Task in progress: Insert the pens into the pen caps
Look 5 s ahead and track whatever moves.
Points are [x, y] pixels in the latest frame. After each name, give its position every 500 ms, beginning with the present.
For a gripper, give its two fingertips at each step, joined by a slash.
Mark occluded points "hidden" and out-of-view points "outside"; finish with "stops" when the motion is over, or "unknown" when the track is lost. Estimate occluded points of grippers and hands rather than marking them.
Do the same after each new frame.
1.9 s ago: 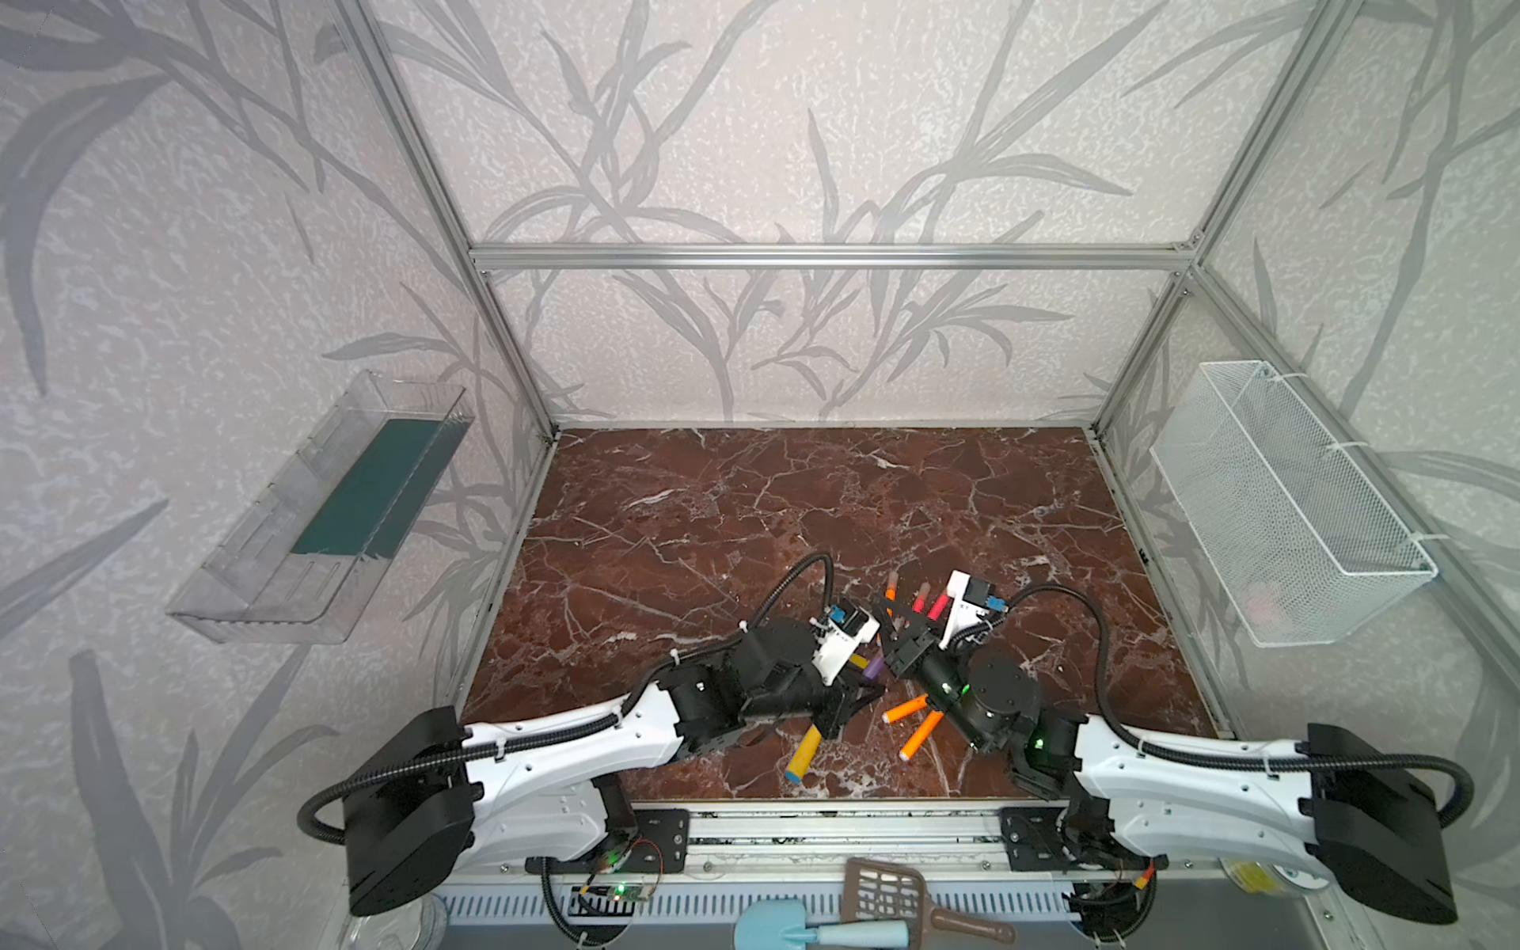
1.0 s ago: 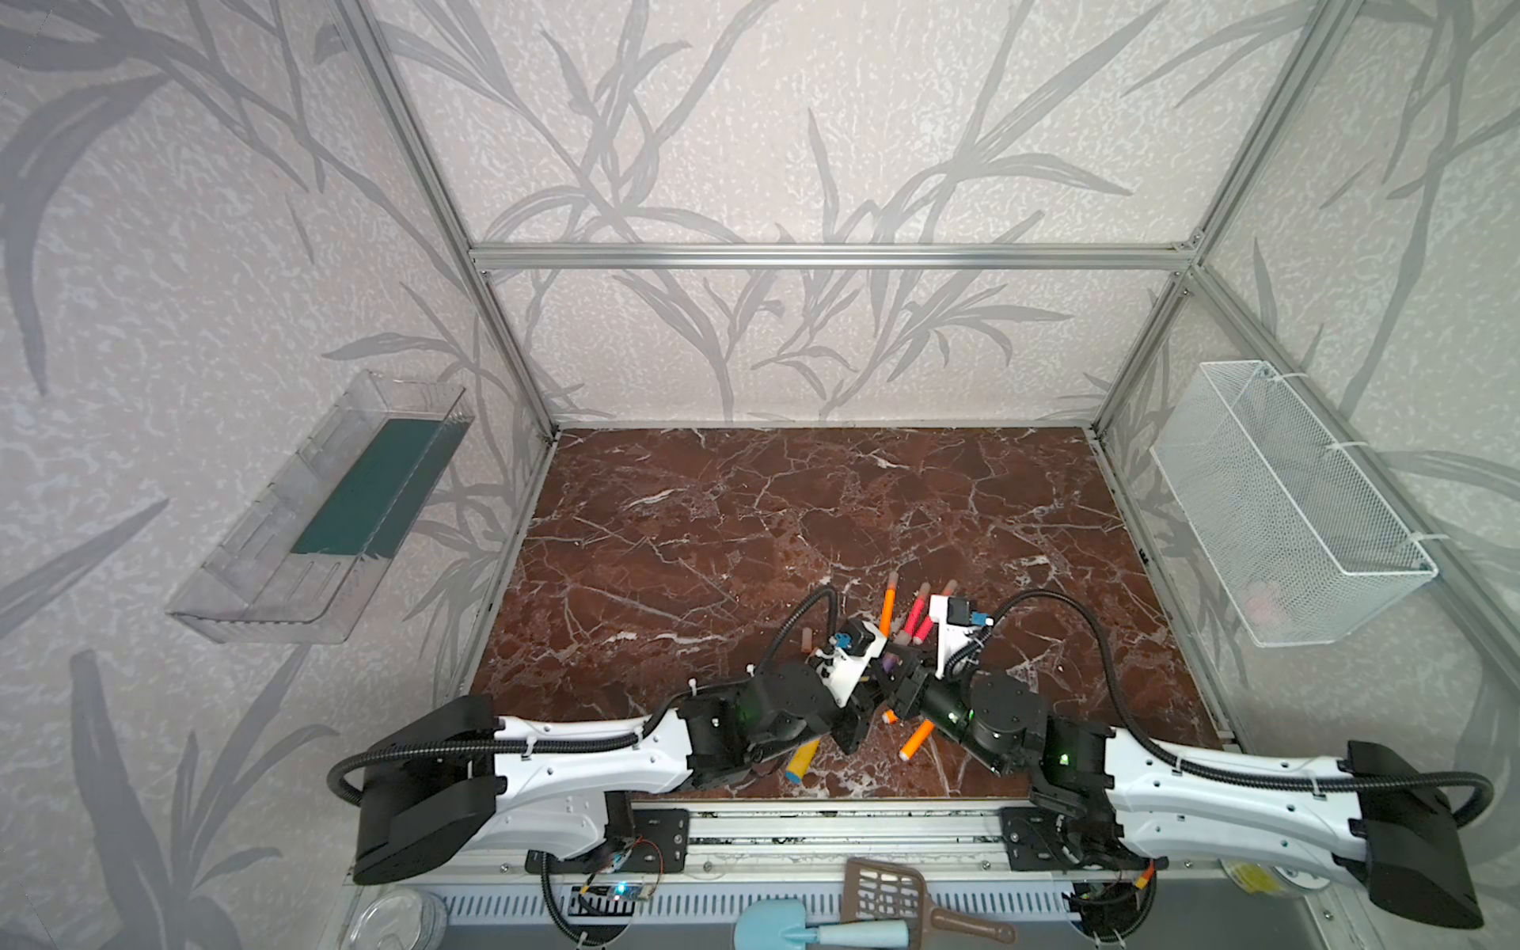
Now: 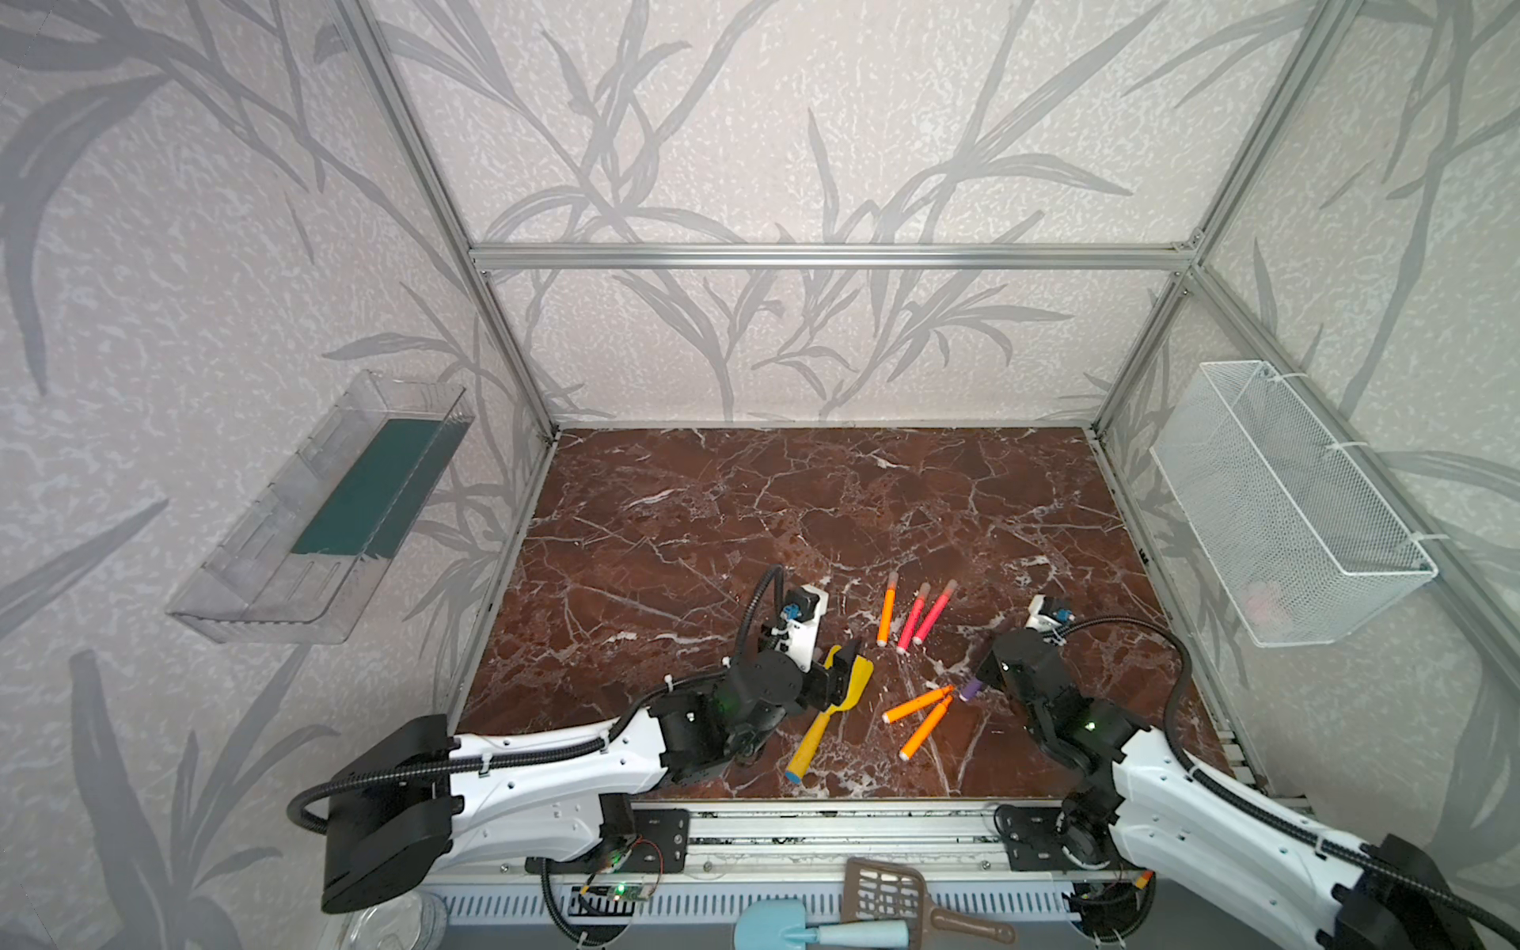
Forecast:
purple pen: [979, 682] [969, 651] [960, 624] [952, 612] stops
orange pen: [917, 703] [915, 700] [914, 698] [914, 698] [914, 698] hidden hidden hidden hidden hidden [898, 647]
robot's left gripper: [816, 616]/[860, 639] [791, 612]/[834, 627] [801, 616]/[842, 634] [822, 635]/[860, 658] [854, 670]/[889, 698] [894, 690]/[925, 718] [895, 700]/[923, 726] [898, 709]/[912, 721] [900, 706]/[906, 711] [882, 679]/[888, 683] [889, 670]/[895, 674]
robot's right gripper: [987, 635]/[994, 638] [970, 615]/[975, 620] [969, 594]/[973, 599] [965, 583]/[974, 595] [983, 597]/[1002, 621] [1029, 589]/[1061, 616] [1031, 599]/[1067, 625] [1035, 593]/[1071, 620] [1022, 595]/[1055, 617] [954, 619]/[979, 628] [902, 637]/[925, 640]

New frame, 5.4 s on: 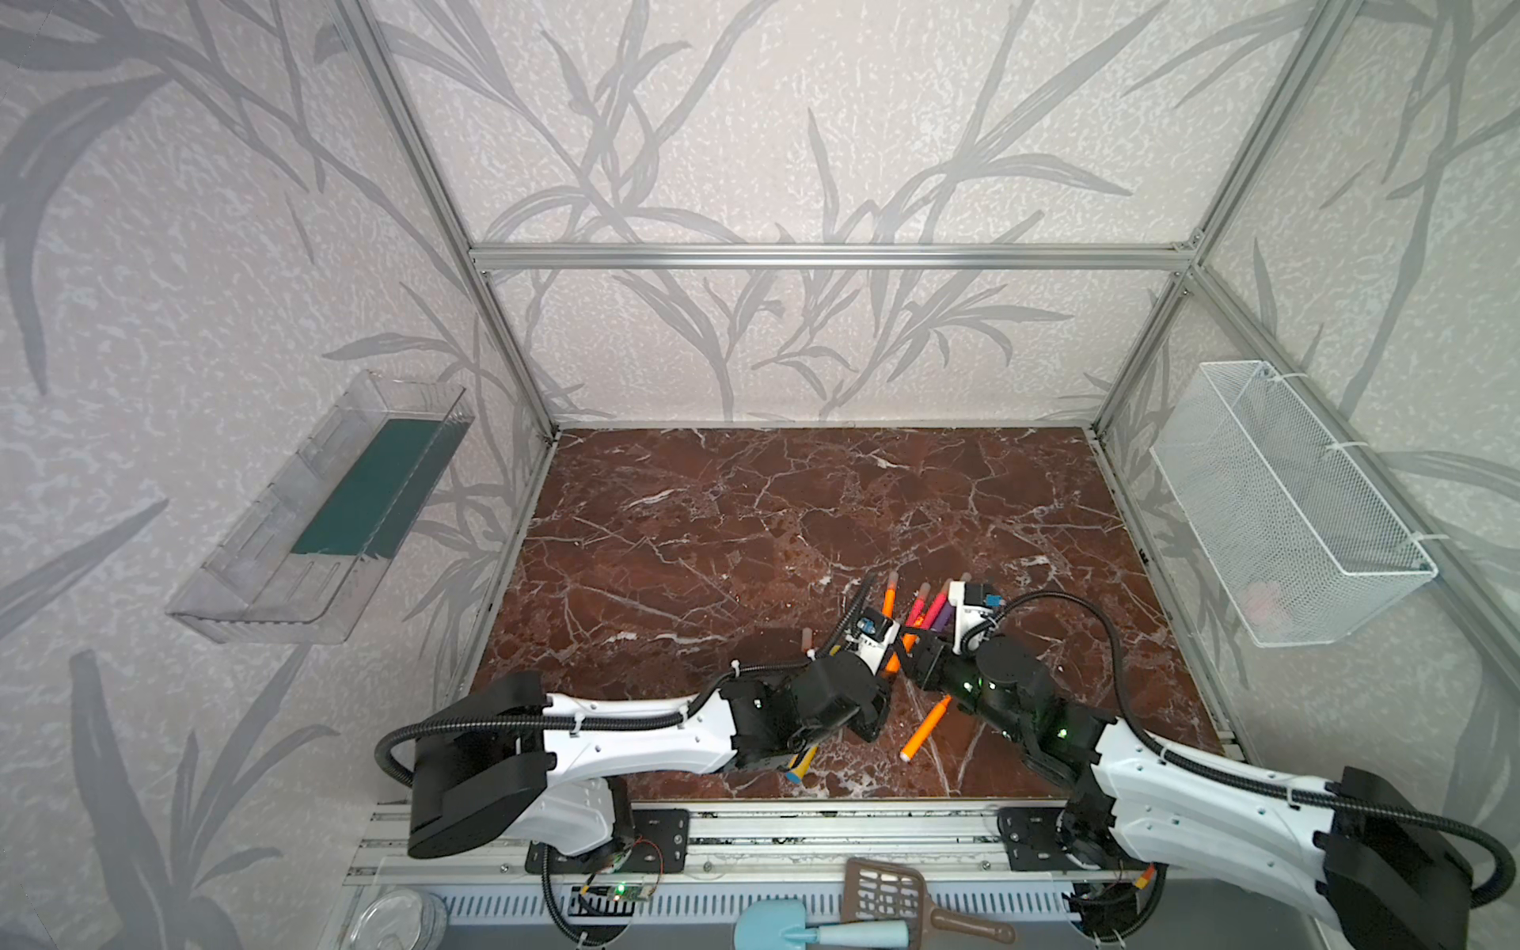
orange pen: [898, 653] [893, 653] [886, 653] [874, 646] [724, 591] [660, 606] [660, 604] [659, 606] [658, 604] [658, 603] [685, 603]
robot's left gripper: [890, 673]/[896, 677] [884, 667]/[902, 681] [882, 665]/[900, 679] [872, 657]/[879, 661] [734, 607]/[742, 607] [672, 623]/[680, 622] [667, 622]/[674, 621] [669, 625]/[677, 624] [668, 624]/[676, 623] [668, 624]/[675, 623] [687, 623]/[695, 623]
robot's right gripper: [889, 628]/[901, 630] [883, 628]/[887, 629] [870, 631]/[873, 633] [859, 633]/[870, 638] [840, 616]/[864, 621] [792, 623]/[819, 620] [780, 633]/[807, 627] [786, 636]/[809, 631] [790, 636]/[808, 633] [796, 634]/[803, 632] [813, 634]/[819, 634]

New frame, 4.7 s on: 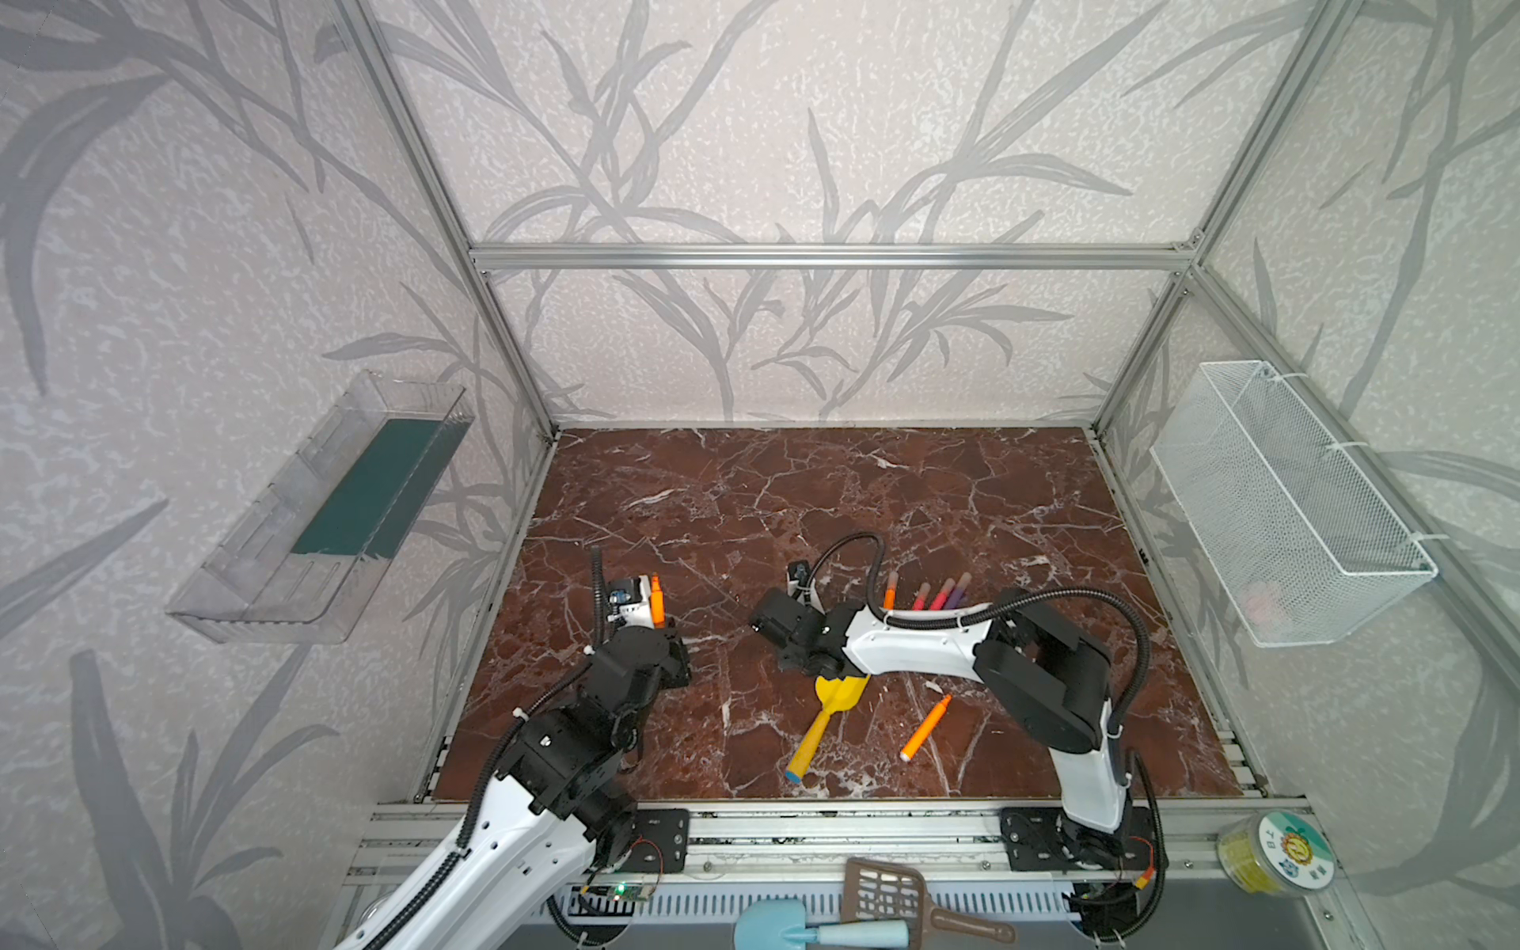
orange pen: [658, 603] [703, 603] [804, 648] [884, 681] [915, 688] [916, 682] [915, 679] [913, 678] stops
robot's left gripper: [668, 624]/[675, 623] [716, 625]/[723, 625] [816, 676]/[822, 679] [891, 703]/[897, 708] [917, 712]/[923, 717] [923, 703]/[929, 708] [919, 699]/[925, 704] [916, 698]/[922, 702] [919, 699]/[925, 704] [916, 694]/[922, 698] [917, 686]/[923, 691]
robot's right gripper: [795, 633]/[802, 631] [831, 618]/[838, 618] [900, 615]/[906, 616] [952, 617]/[957, 619] [960, 619]/[964, 621] [937, 627]/[940, 629] [936, 627]/[938, 628] stops

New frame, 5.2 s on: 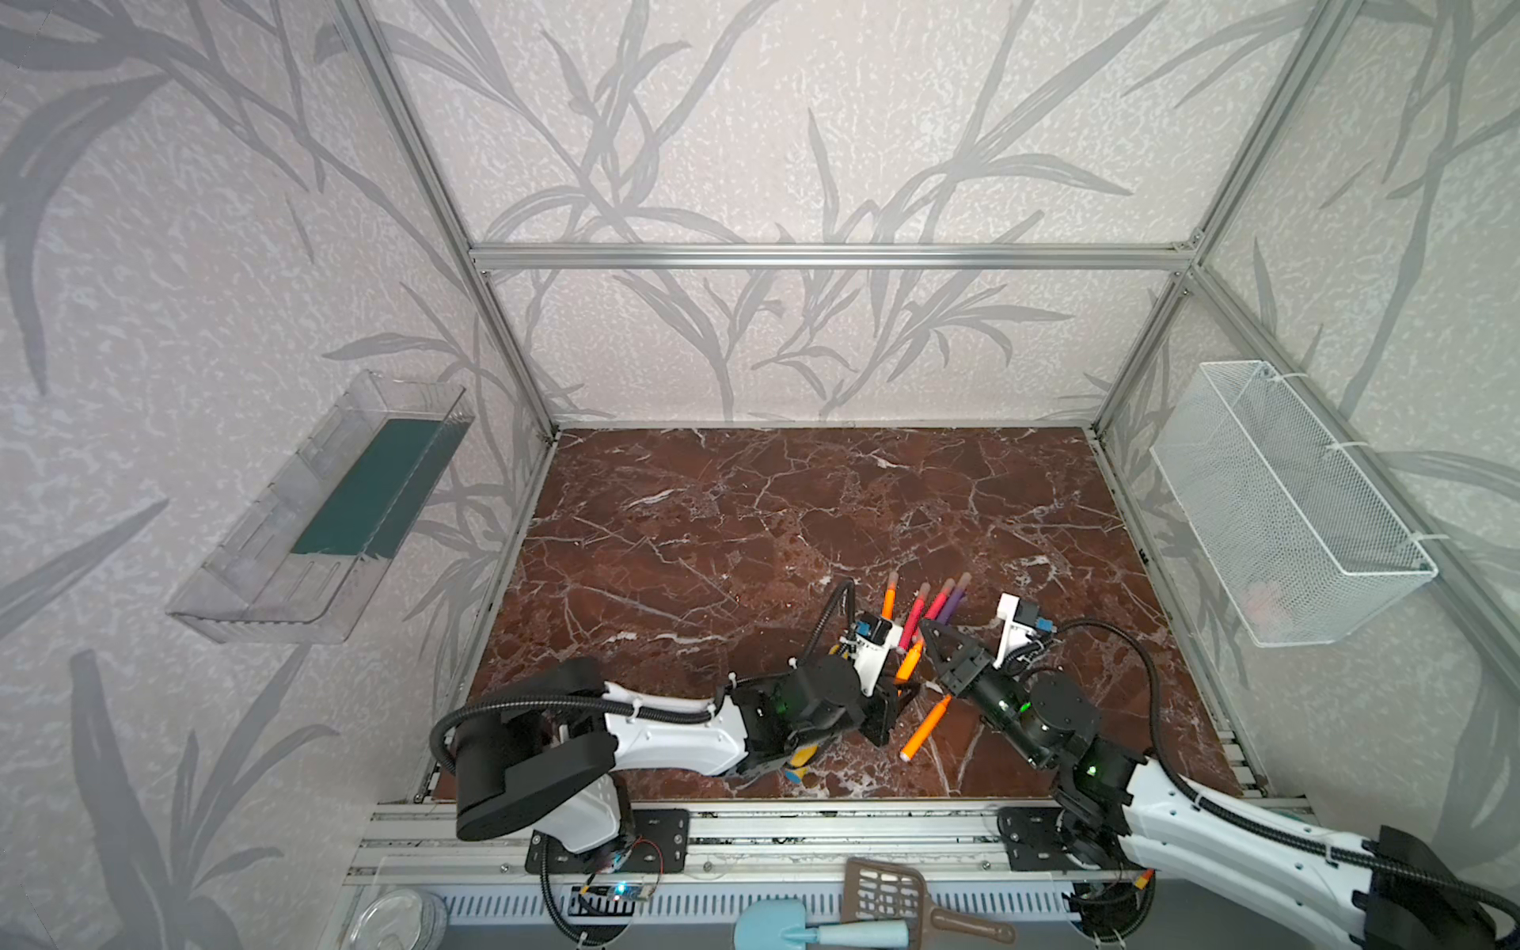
orange pen: [910, 660] [895, 651] [876, 629] [883, 640] [926, 691] [926, 690] [928, 690] [930, 689] [923, 679] [900, 664] [885, 655]
translucent pen cap: hidden hidden [888, 596] [895, 608] [943, 670] [943, 669] hidden hidden hidden hidden hidden
robot's left gripper: [913, 680]/[920, 685] [902, 670]/[908, 674] [888, 647]/[893, 651] [886, 653]/[892, 657] [925, 710]/[930, 716] [928, 709]/[933, 715] [935, 710]/[940, 716] [936, 709]/[942, 715] [927, 695]/[934, 701] [903, 680]/[908, 685] [885, 686]/[890, 692]
robot's right gripper: [922, 625]/[924, 626] [908, 621]/[910, 622] [887, 632]/[896, 633] [924, 628]/[941, 629] [952, 627]/[972, 628] [943, 627]/[962, 627] [926, 629]/[943, 630] [926, 624]/[934, 625] [920, 619]/[923, 619] [894, 603]/[897, 603] [884, 620]/[887, 621]

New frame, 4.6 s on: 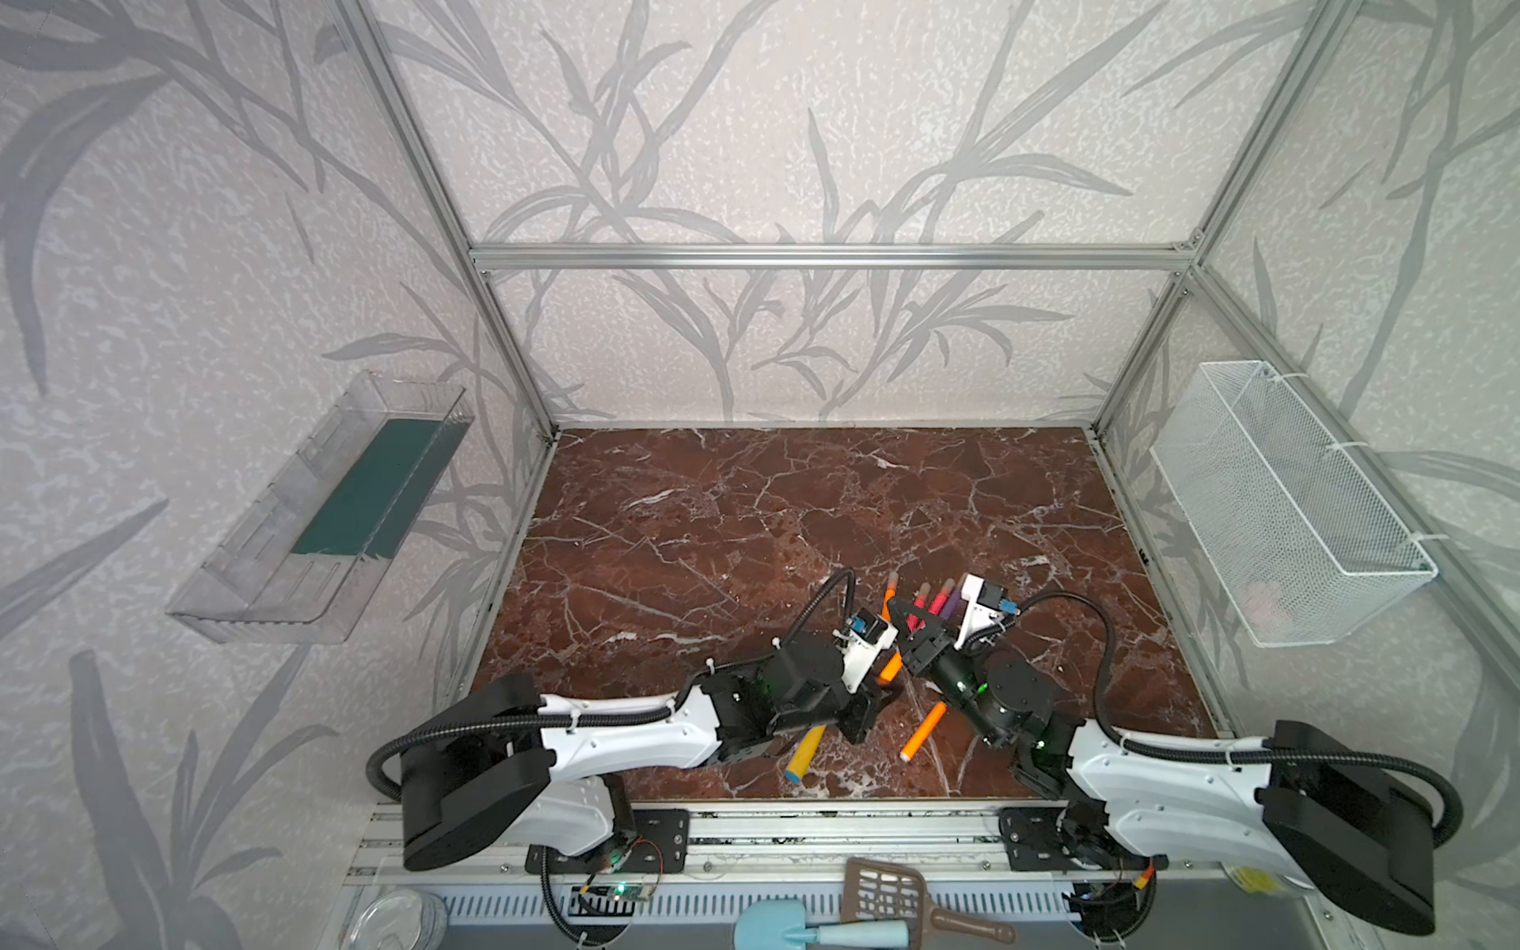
orange pen: [893, 663] [883, 653] [874, 644] [864, 634] [875, 646] [909, 652] [960, 655] [968, 651] [958, 627] stops
translucent pen cap: hidden hidden hidden [879, 606] hidden hidden [995, 622] [995, 622] [977, 604] stops
robot's left gripper: [895, 678]/[900, 683] [883, 687]/[888, 693] [885, 688]/[890, 694] [875, 652]/[880, 656] [881, 664]/[886, 669] [886, 667]/[893, 675] [837, 625]/[870, 641] [834, 624]/[869, 641] [846, 633]/[878, 650] [828, 659]/[862, 674] [830, 657]/[866, 672]
robot's right gripper: [888, 604]/[891, 605] [880, 621]/[883, 622] [878, 615]/[881, 616] [863, 643]/[873, 642] [861, 640]/[872, 640] [872, 634]/[876, 634] [967, 621]/[972, 624] [984, 633]/[988, 638] [974, 605]/[985, 620] [983, 608]/[996, 626] [995, 614]/[1010, 634]

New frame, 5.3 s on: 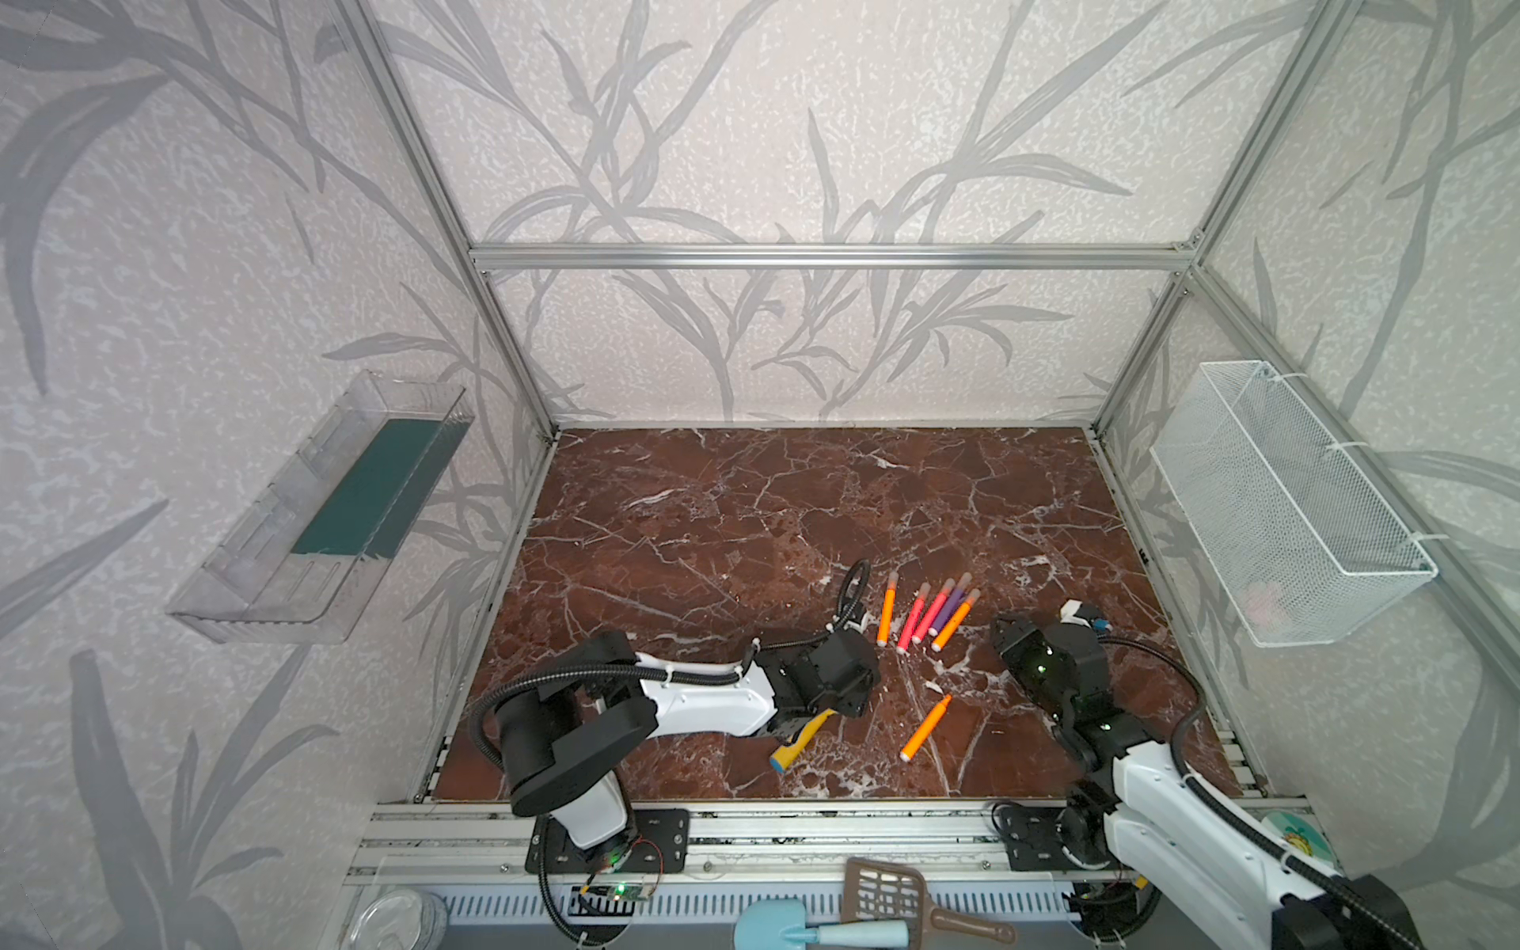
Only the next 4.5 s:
orange pen: [924, 727] [924, 727] [924, 727] hidden hidden hidden [900, 661] stops
robot's left gripper: [839, 663]/[874, 678] [846, 668]/[881, 684] [899, 675]/[934, 702] [913, 709]/[943, 735] [924, 731]/[943, 749] [922, 726]/[927, 730] [886, 684]/[891, 687] [894, 679]/[899, 682] [895, 673]/[901, 676] [890, 664]/[903, 671]
robot's right gripper: [995, 616]/[1011, 637] [995, 617]/[1011, 638] [996, 617]/[1011, 638] [1006, 617]/[1021, 638] [1007, 622]/[1023, 644] [1002, 620]/[1018, 640] [919, 623]/[946, 630] [896, 633]/[918, 636] [894, 632]/[900, 634] [888, 626]/[892, 627]

